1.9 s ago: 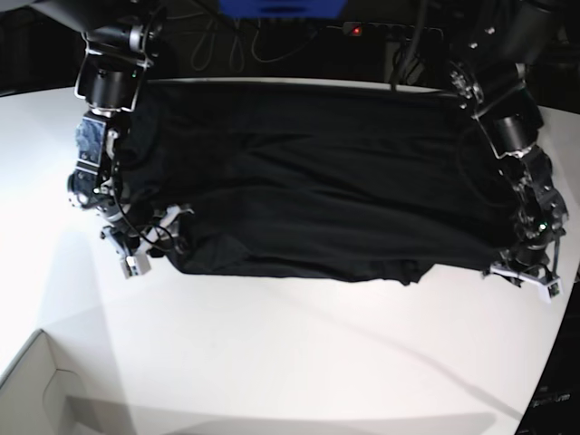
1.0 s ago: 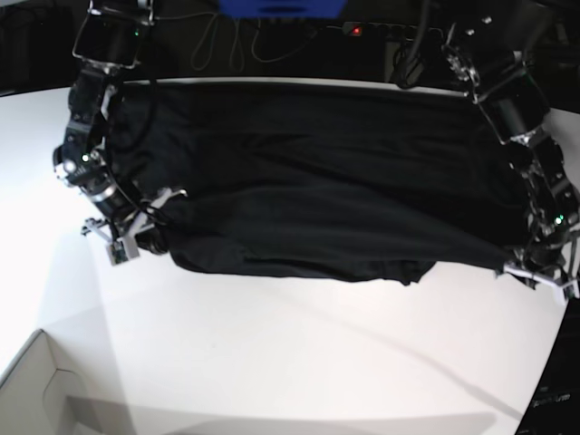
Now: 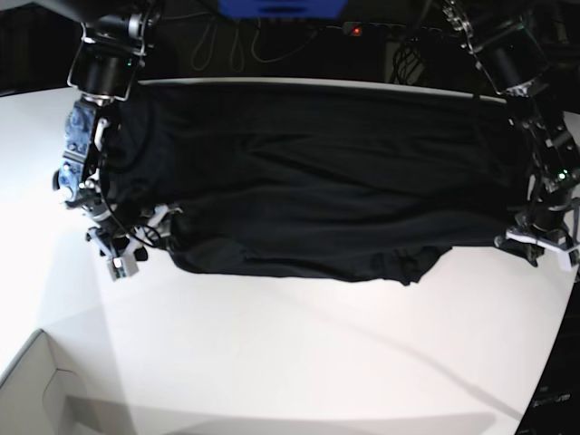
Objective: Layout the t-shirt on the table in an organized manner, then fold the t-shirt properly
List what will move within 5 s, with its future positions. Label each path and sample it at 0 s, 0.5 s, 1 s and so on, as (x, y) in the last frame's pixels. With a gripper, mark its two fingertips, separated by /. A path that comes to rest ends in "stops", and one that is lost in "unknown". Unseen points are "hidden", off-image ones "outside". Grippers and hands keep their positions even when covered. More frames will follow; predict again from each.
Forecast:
black t-shirt: (321, 177) (321, 177) (321, 177) (322, 171) (324, 164) (323, 163) (322, 163) stops
robot's left gripper: (529, 255)/(528, 255) (529, 254)/(528, 255) (532, 263)/(531, 263) (537, 253)/(536, 253) (544, 199)/(543, 200) (557, 183)/(556, 183) (552, 157)/(551, 157) (541, 139)/(539, 140) (556, 151)/(537, 164) (519, 241)/(499, 254) (463, 267)/(441, 276)
robot's right gripper: (177, 247)/(146, 254) (187, 245)/(165, 251) (168, 251)/(167, 251) (145, 226)/(143, 227) (141, 183)/(139, 184) (146, 151)/(145, 151) (149, 143)/(148, 144) (154, 138)/(143, 143) (137, 143)/(114, 151) (162, 175)/(138, 184) (196, 205)/(172, 216)

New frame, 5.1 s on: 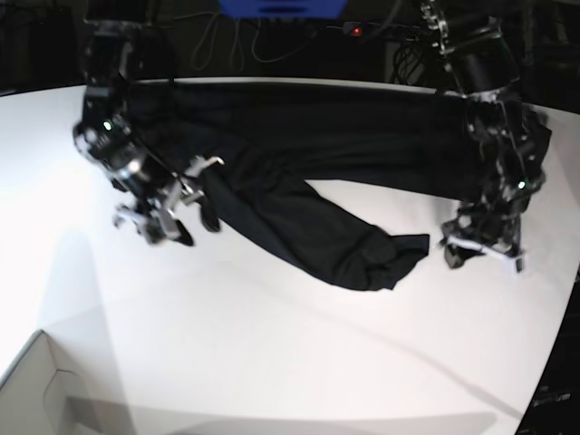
black t-shirt: (318, 163) (318, 163) (318, 163) (318, 163) (320, 151) (321, 144) stops
robot's left gripper: (471, 256)/(448, 265) (528, 203)/(506, 214) (536, 196)/(515, 207) (535, 196)/(514, 207) (550, 211)/(528, 222) (538, 222)/(516, 231) (476, 250)/(448, 252) (424, 225)/(400, 231) (397, 226)/(373, 231) (408, 228)/(384, 232) (387, 229)/(363, 231)
robot's right gripper: (212, 224)/(189, 236) (278, 256)/(260, 266) (295, 255)/(277, 263) (302, 258)/(301, 259) (368, 203)/(367, 205) (406, 130)/(405, 132) (381, 111)/(362, 140) (336, 123)/(313, 150) (333, 111)/(310, 138) (333, 113)/(310, 140) (328, 111)/(305, 138)

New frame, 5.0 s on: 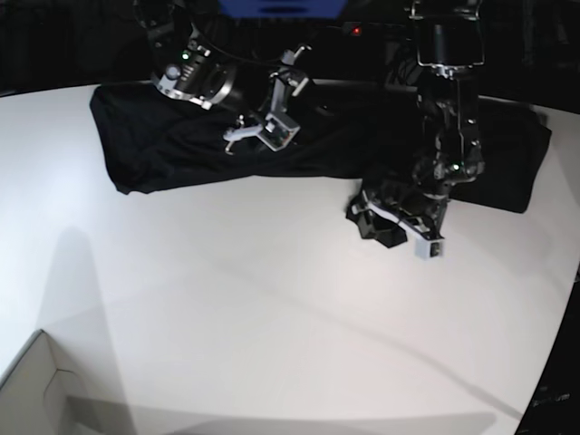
robot's left gripper: (387, 229)/(363, 231) (380, 230)/(380, 231) (441, 263)/(440, 263) (540, 207)/(539, 207) (537, 173)/(537, 174) (538, 140)/(520, 156) (566, 148)/(550, 168) (558, 148)/(542, 167) (557, 149)/(531, 177) (544, 149)/(517, 174) (532, 155)/(499, 174)
robot's right gripper: (328, 111)/(305, 138) (328, 115)/(305, 143) (291, 144)/(266, 167) (286, 151)/(260, 174) (285, 150)/(259, 173) (285, 149)/(259, 172) (284, 145)/(258, 168) (231, 147)/(204, 163) (183, 152)/(155, 162) stops

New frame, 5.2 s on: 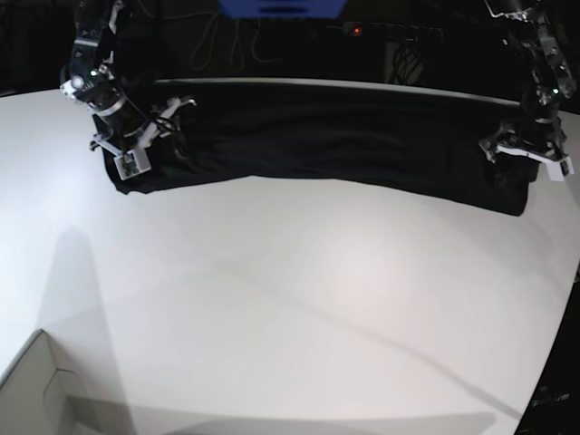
black t-shirt: (317, 140) (316, 140) (321, 142) (329, 146) (323, 147) (302, 145) (290, 143) (283, 141) stops
robot's left gripper: (521, 160)/(486, 177) (498, 165)/(481, 169) (495, 175)/(489, 177) (535, 198)/(529, 199) (465, 196)/(458, 195) (371, 189)/(363, 185) (333, 182)/(325, 177) (318, 172)/(306, 162) (322, 187)/(298, 165) (391, 216)/(363, 204) (296, 134)/(279, 111)
robot's right gripper: (185, 154)/(157, 164) (183, 167)/(155, 178) (183, 176)/(154, 187) (190, 186)/(161, 196) (175, 191)/(146, 200) stops

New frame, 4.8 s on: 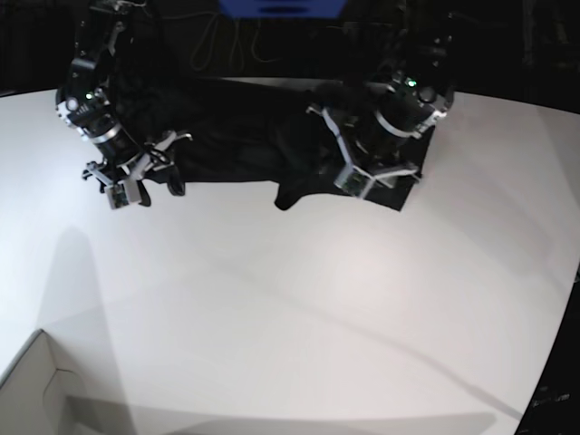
black t-shirt: (279, 140) (279, 138) (280, 138) (294, 148) (309, 155) (320, 158) (326, 158) (332, 158) (343, 156) (356, 153) (390, 154)
robot's left gripper: (345, 182)/(321, 166) (309, 164)/(290, 141) (365, 176)/(344, 159) (395, 180)/(372, 167) (419, 174)/(395, 166) (457, 190)/(430, 185) (524, 161)/(499, 162) (523, 139)/(500, 142) (510, 138)/(488, 140) (494, 141)/(471, 142) (482, 146)/(459, 146)
robot's right gripper: (178, 191)/(148, 200) (159, 190)/(130, 197) (200, 155)/(185, 161) (193, 161)/(192, 161) (224, 197)/(222, 197) (198, 192)/(172, 203) (198, 182)/(169, 189) (246, 177)/(218, 188) (241, 178)/(238, 179) (265, 181)/(262, 183) (373, 169)/(370, 173)

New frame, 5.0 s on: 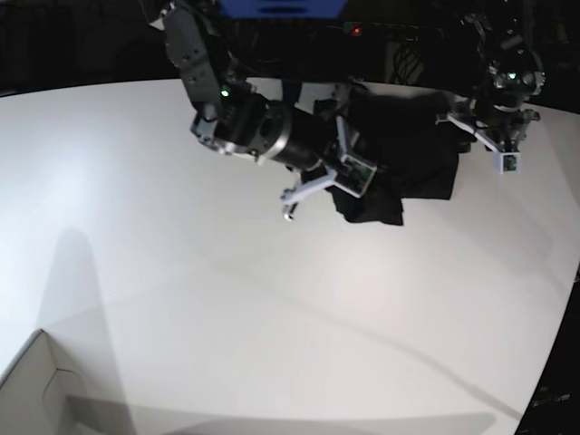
black t-shirt: (390, 154) (397, 147) (400, 149) (400, 151) (392, 156) (390, 154) (391, 154) stops
robot's left gripper: (482, 146)/(459, 146) (486, 130)/(463, 132) (496, 136)/(472, 137) (537, 118)/(513, 121) (552, 117)/(530, 122) (553, 125)/(530, 129) (554, 129)/(531, 134) (555, 128)/(532, 133) (573, 123)/(552, 130) (556, 136)/(533, 145) (476, 155)/(445, 160)
robot's right gripper: (373, 169)/(370, 173) (430, 156)/(428, 160) (431, 166)/(430, 170) (439, 160)/(432, 180) (438, 189)/(421, 221) (271, 181)/(248, 201) (329, 137)/(310, 162) (400, 110)/(386, 141) (419, 88)/(409, 121) (320, 151)/(299, 175) (306, 146)/(284, 168)

